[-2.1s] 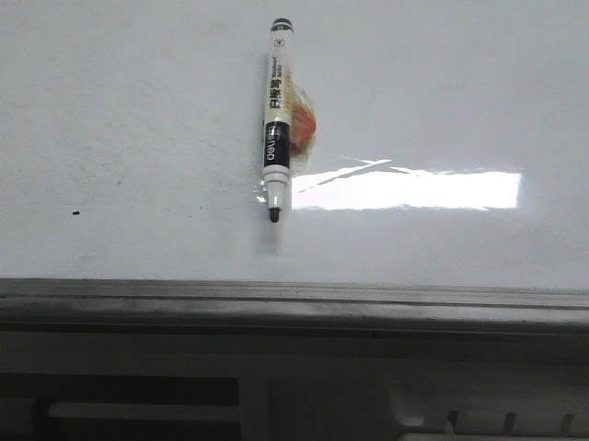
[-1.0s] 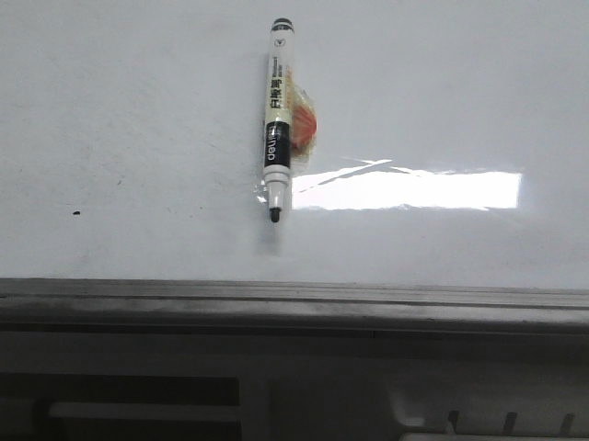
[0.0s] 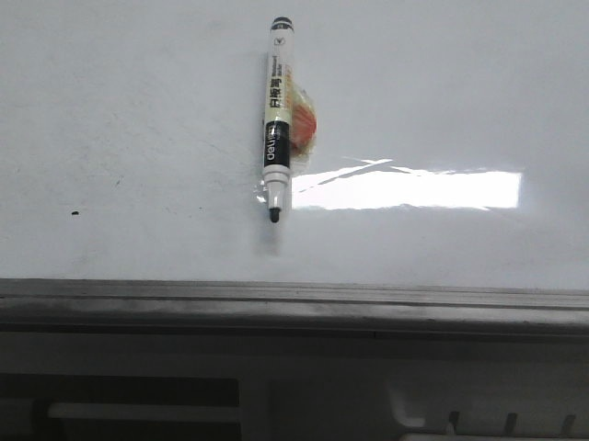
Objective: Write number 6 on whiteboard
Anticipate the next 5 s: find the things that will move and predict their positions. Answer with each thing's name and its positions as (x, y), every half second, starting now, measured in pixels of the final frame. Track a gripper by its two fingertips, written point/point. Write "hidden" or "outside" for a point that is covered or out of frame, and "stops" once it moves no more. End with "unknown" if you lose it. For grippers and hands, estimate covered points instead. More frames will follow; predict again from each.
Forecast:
whiteboard marker with taped red magnet: (279, 119) (279, 119) (279, 119) (279, 119) (361, 114) (331, 200) (326, 145) (324, 159) (320, 179) (319, 181) (336, 137)
left gripper: outside (90, 118)/(48, 133) (238, 133)/(184, 148) (311, 158)/(261, 165) (322, 216)/(293, 188) (207, 311)/(218, 244) (234, 234)/(235, 176) (232, 251)/(234, 187) (232, 274)/(232, 202) (230, 275)/(230, 204) (227, 143)/(232, 61)
right gripper: outside outside outside outside outside outside (582, 165)/(563, 114) (431, 202)/(441, 150) (296, 180)/(318, 156) (307, 156)/(329, 152) (338, 105)/(359, 110)

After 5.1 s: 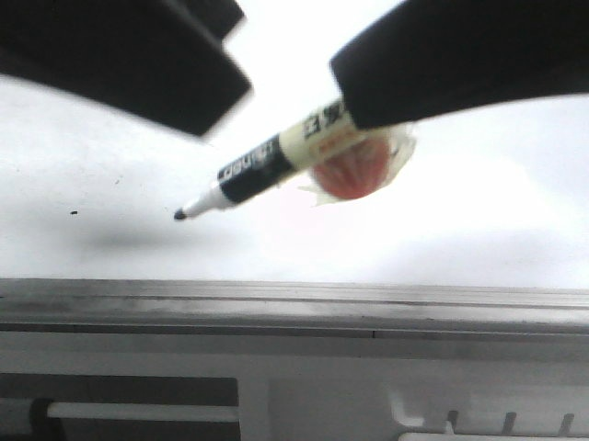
whiteboard marker with taped red magnet: (341, 126) (451, 3) (451, 25) (451, 48) (445, 167) (504, 164) (477, 130) (436, 142) (426, 139) (413, 29) (421, 93)
left gripper: (226, 110)/(232, 26) outside outside outside outside outside outside outside outside outside (115, 138)/(158, 62)
right gripper: (345, 94)/(366, 99) outside outside (467, 33)/(471, 20) (462, 142)/(468, 124) (523, 137)/(531, 116) (494, 100)/(501, 86) (448, 111)/(457, 98) (438, 108)/(448, 96) outside (451, 74)/(455, 53)

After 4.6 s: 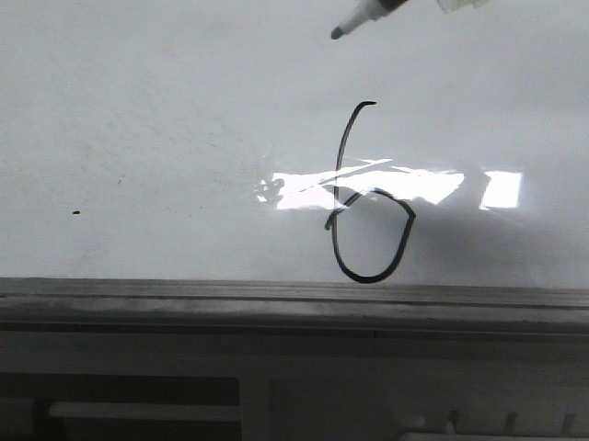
whiteboard marker with taped red magnet: (410, 2) (423, 116) (371, 131) (368, 129) (297, 41) (245, 72) (251, 140) stops
left gripper: outside (115, 138)/(158, 62) (352, 232)/(331, 152) (348, 215)/(327, 152) (314, 68)/(276, 56) (263, 105)/(219, 110) (272, 173)/(225, 173) (274, 166)/(228, 170) (300, 152)/(227, 170) (325, 138)/(226, 171) outside
right gripper: outside (451, 74)/(455, 53) (390, 92)/(391, 66) (387, 87)/(391, 62) outside outside outside outside outside outside outside

